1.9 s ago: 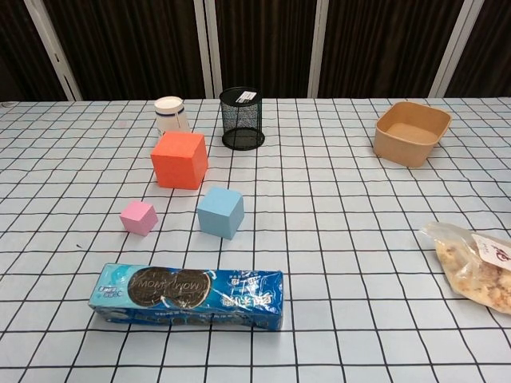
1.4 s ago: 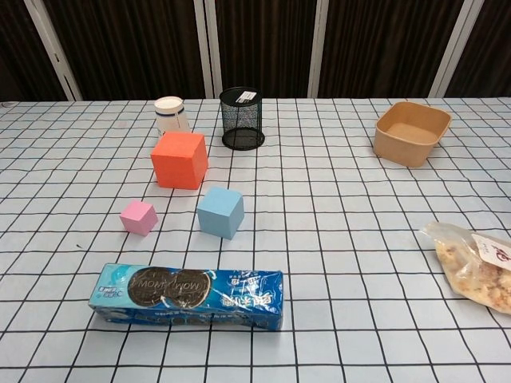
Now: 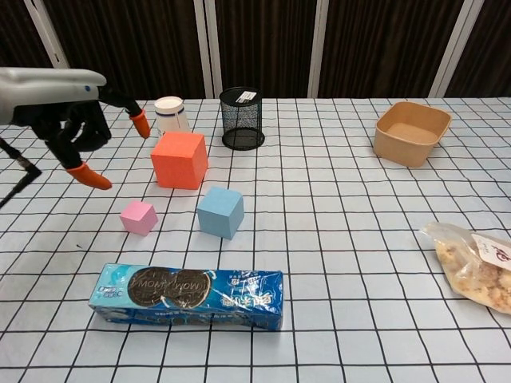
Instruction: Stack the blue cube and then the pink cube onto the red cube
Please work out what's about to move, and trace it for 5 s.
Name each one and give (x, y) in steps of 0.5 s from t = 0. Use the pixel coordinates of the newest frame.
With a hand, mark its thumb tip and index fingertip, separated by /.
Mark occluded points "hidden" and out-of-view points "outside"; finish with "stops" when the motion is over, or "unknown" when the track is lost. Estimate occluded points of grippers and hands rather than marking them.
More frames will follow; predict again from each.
blue cube: (221, 212) (221, 212) (221, 212) (221, 212) (221, 212) (221, 212) (221, 212) (222, 207) (213, 187) (168, 119) (139, 104)
robot hand with orange fingertips: (110, 187)/(146, 136) (151, 199)/(182, 152) (180, 210)/(207, 165) (195, 217)/(220, 175) (206, 221)/(229, 181) (213, 224)/(234, 188) (215, 221)/(233, 192) (216, 215)/(232, 187) (207, 194)/(222, 165) (164, 125)/(177, 97) (137, 108)/(145, 83)

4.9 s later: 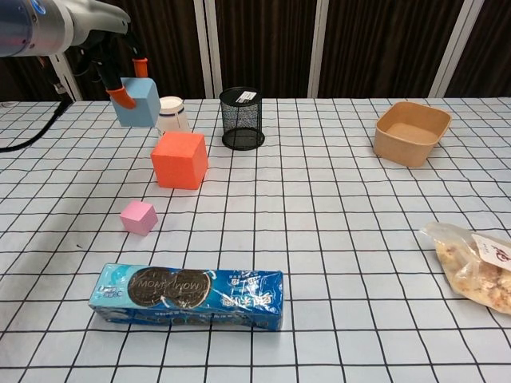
blue cube: (137, 102) (151, 110) (163, 120) (170, 122) (172, 124) (168, 128) stops
robot hand with orange fingertips: (134, 106)/(142, 81) (149, 113)/(156, 91) (161, 124)/(168, 101) (168, 125)/(175, 102) (171, 127)/(178, 104) (166, 132)/(173, 108) (169, 134)/(176, 111) (171, 135)/(180, 110) (174, 134)/(184, 109) (124, 134)/(145, 104) (57, 144)/(93, 109)

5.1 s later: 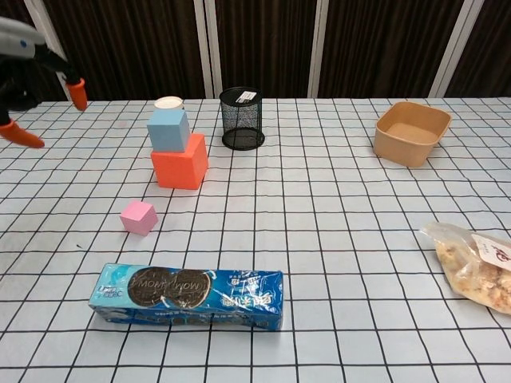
robot hand with orange fingertips: (43, 146)/(83, 110) (68, 203)/(102, 170) (98, 219)/(126, 190) (115, 222)/(140, 196) (118, 224)/(142, 200) (117, 221)/(140, 200) (122, 219)/(143, 200) (125, 222)/(146, 202) (127, 224)/(147, 205) stops

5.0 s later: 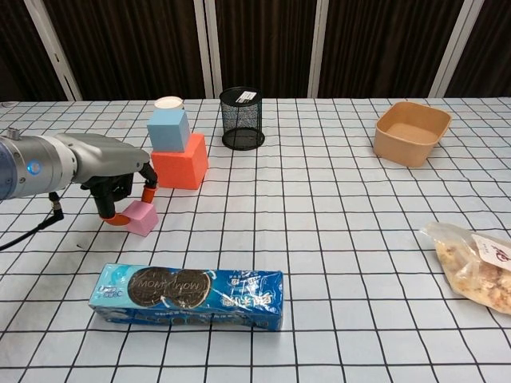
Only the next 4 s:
pink cube: (140, 218) (140, 206) (144, 143) (156, 102) (158, 98) (160, 104) stops
robot hand with orange fingertips: (129, 221)/(145, 207) (129, 209)/(145, 193) (133, 146)/(146, 128) (147, 105)/(155, 88) (151, 101)/(158, 85) (154, 108)/(160, 92) (158, 110)/(164, 92) (161, 113)/(169, 91) (137, 81)/(153, 49)

